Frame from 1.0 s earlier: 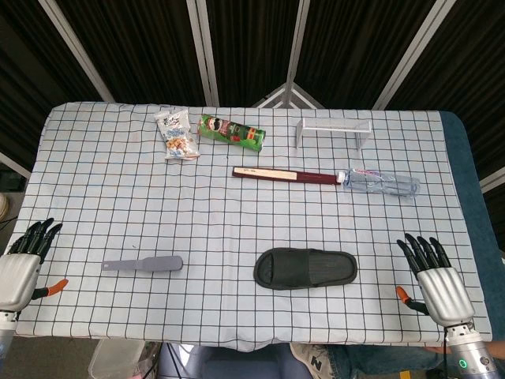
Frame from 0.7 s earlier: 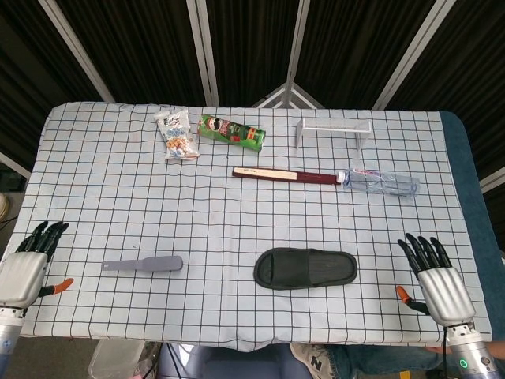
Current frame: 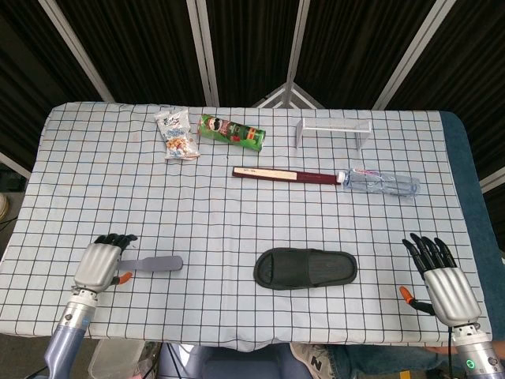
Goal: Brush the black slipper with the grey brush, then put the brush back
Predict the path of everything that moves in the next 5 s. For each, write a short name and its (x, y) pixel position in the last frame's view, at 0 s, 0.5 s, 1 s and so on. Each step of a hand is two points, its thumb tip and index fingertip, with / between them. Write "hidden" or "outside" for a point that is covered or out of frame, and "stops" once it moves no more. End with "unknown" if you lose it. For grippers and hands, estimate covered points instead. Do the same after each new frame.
grey brush: (144, 264) (144, 263) (144, 264) (144, 265) (143, 261) (143, 248) (167, 236) (205, 231) (229, 234) (244, 241) (261, 249)
left robot hand: (132, 273)/(137, 238) (156, 272)/(162, 245) (162, 269)/(167, 250) (163, 269)/(167, 251) (163, 263)/(162, 251) (163, 250)/(159, 244) (186, 239)/(182, 233) (221, 237)/(219, 231) (245, 241)/(243, 234) (259, 249)/(258, 241) (276, 257)/(276, 249)
right robot hand: (401, 287)/(403, 240) (402, 287)/(405, 239) (403, 285)/(406, 238) (405, 284)/(408, 237) (405, 284)/(407, 236) (399, 286)/(399, 241) (382, 295)/(373, 259) (346, 307)/(330, 280) (319, 313)/(300, 289) (313, 317)/(291, 292) (307, 319)/(284, 294)

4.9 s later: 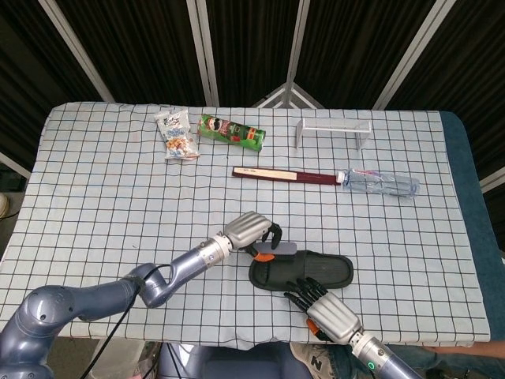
grey brush: (258, 248) (272, 253) (256, 257) (260, 254) (274, 255) (258, 258) (249, 252) (219, 245) (153, 256) (138, 252) (139, 248)
left robot hand: (274, 257)/(273, 249) (287, 261)/(286, 253) (271, 265)/(267, 258) (275, 263)/(271, 257) (289, 264)/(284, 258) (273, 268)/(264, 261) (264, 261)/(256, 255) (234, 253)/(225, 249) (169, 264)/(159, 261) (152, 261)/(151, 256) (151, 263)/(164, 231)
right robot hand: (308, 319)/(285, 294) (305, 321)/(281, 296) (303, 323)/(279, 298) (302, 324)/(278, 299) (303, 324)/(279, 299) (302, 324)/(278, 300) (302, 323)/(278, 298) (330, 291)/(321, 253) (374, 271)/(379, 229) (386, 270)/(393, 228) (390, 271)/(398, 229)

